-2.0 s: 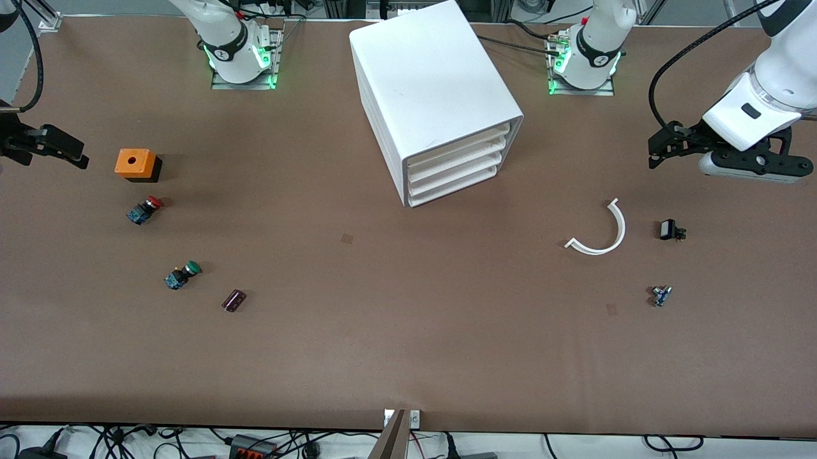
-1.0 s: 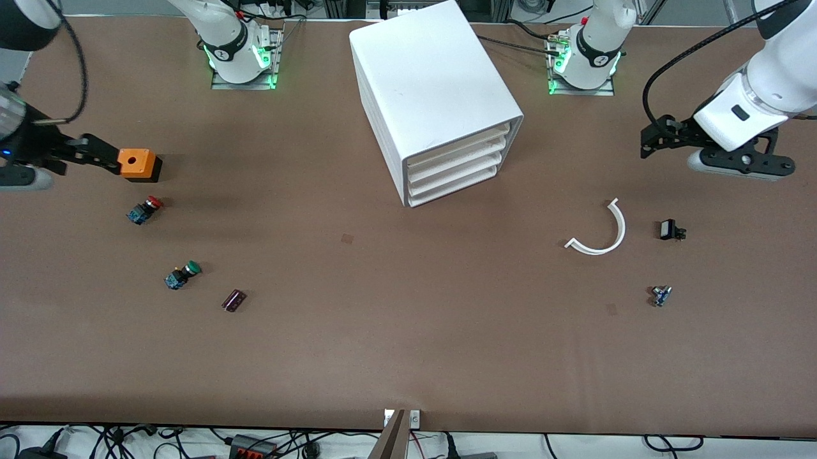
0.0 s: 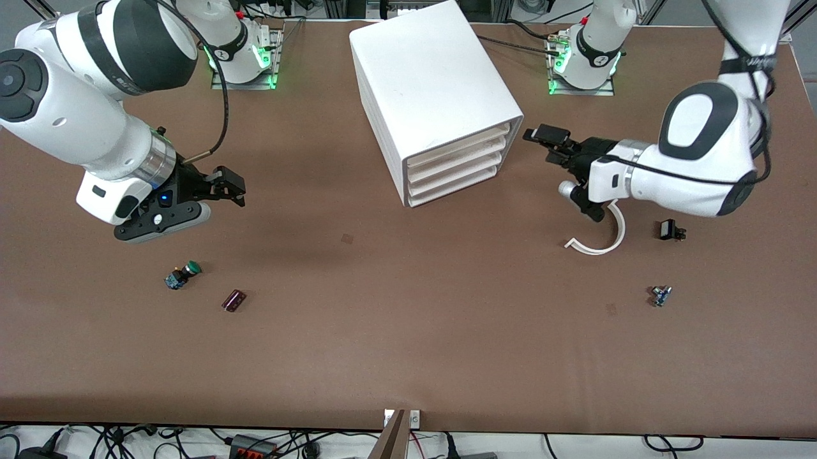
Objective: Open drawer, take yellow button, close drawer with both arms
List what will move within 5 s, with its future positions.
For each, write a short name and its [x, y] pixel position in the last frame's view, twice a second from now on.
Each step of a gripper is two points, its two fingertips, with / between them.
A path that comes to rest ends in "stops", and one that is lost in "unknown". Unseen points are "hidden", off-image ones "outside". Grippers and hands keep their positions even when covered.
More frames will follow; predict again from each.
white top drawer: [439, 94] [439, 94] [439, 94] [439, 95] [442, 101] [463, 145] [467, 156] stops
robot's left gripper: [527, 134]/[548, 155] [503, 148]/[511, 171] [490, 140]/[493, 161] [477, 135]/[477, 143] [479, 146]/[479, 149] [503, 188]/[503, 191] [513, 195]/[516, 210] [549, 187]/[563, 207] [590, 185]/[628, 193] [629, 192]/[675, 197] [631, 198]/[678, 201]
robot's right gripper: [194, 217]/[240, 203] [196, 221]/[242, 207] [201, 227]/[246, 214] [204, 227]/[249, 213] [204, 228]/[249, 214] [247, 235]/[292, 216] [338, 222]/[381, 200] [411, 209]/[451, 187] [438, 203]/[478, 186] [449, 197]/[485, 183] [457, 193]/[487, 181]

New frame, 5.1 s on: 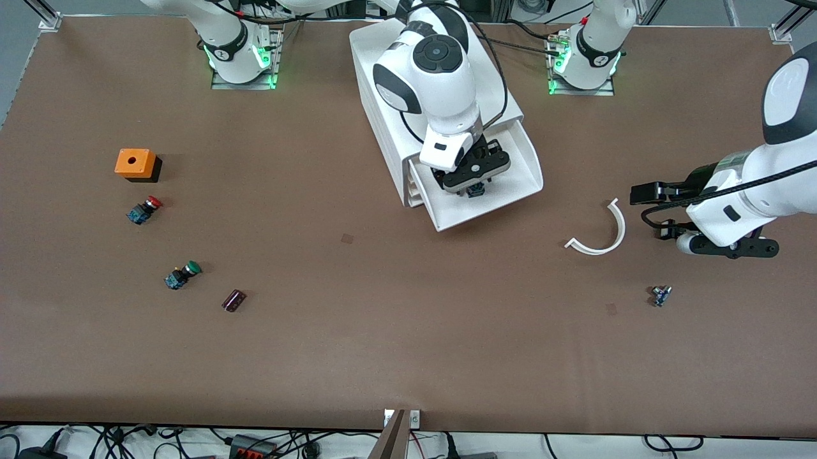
white top drawer: [467, 156] [467, 156] [467, 156] [467, 156] [467, 156] [467, 156] [458, 136] [448, 115] [440, 97] stops
yellow push button: [472, 179] [472, 179] [468, 183] [380, 213] [300, 240] [249, 253] [253, 254] [260, 254] [268, 258] stops
robot's left gripper: [633, 199]/[680, 201] [625, 194]/[674, 196] [624, 190]/[674, 192] [609, 194]/[655, 190] [555, 228]/[595, 224] [502, 229]/[538, 222] [480, 208]/[515, 202] [465, 182]/[499, 173] [455, 163]/[489, 155] stops
robot's right gripper: [458, 192]/[488, 180] [460, 193]/[483, 184] [463, 195]/[480, 188] [423, 207]/[443, 203] [296, 260]/[316, 259] [241, 264]/[259, 262] [238, 262]/[254, 259] [254, 263]/[269, 260] [261, 267]/[276, 264] [244, 274]/[277, 268] [200, 255]/[239, 249]

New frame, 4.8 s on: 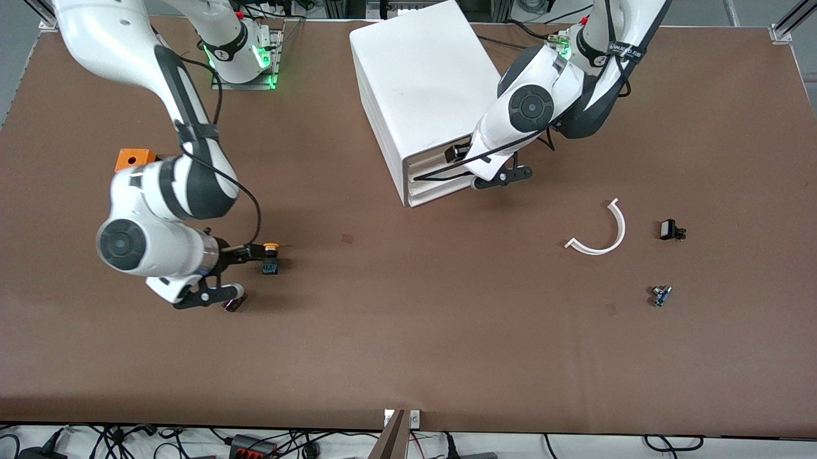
robot's left gripper: [455, 158]/[489, 151] [456, 163]/[491, 155] [540, 198]/[583, 197] [617, 192]/[667, 199] [661, 171]/[712, 184] [662, 170]/[715, 181] [664, 162]/[716, 171] stops
robot's right gripper: [219, 263]/[257, 256] [155, 236]/[198, 232] [85, 224]/[133, 226] [39, 221]/[87, 226] [5, 206]/[59, 211] [12, 195]/[66, 200] [28, 175]/[80, 180] stops

